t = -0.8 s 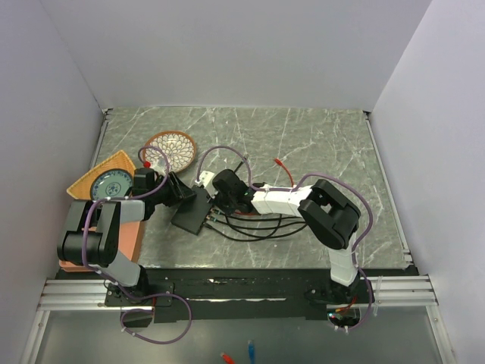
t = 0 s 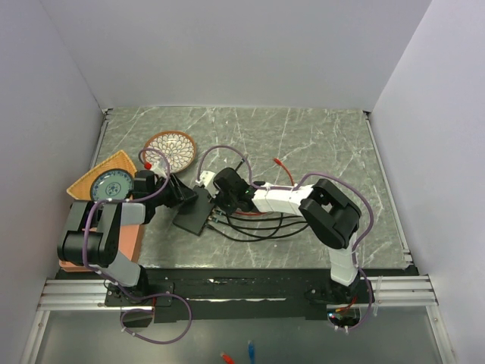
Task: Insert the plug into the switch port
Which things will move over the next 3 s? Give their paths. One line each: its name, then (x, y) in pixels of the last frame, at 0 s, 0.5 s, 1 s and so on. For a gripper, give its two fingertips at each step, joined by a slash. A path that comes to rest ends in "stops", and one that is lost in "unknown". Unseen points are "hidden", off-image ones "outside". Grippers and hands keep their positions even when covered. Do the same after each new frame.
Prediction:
robot's left gripper: (191, 197)/(197, 193) (192, 199)/(201, 195) (188, 201)/(202, 193) (178, 179)/(195, 171) (166, 167)/(184, 161) (163, 165)/(181, 158) (159, 166)/(177, 157)
robot's right gripper: (221, 207)/(221, 207) (224, 208)/(224, 207) (222, 211)/(223, 209) (219, 210)/(231, 192) (231, 184)/(252, 165) (260, 177)/(286, 164) (265, 174)/(292, 161)

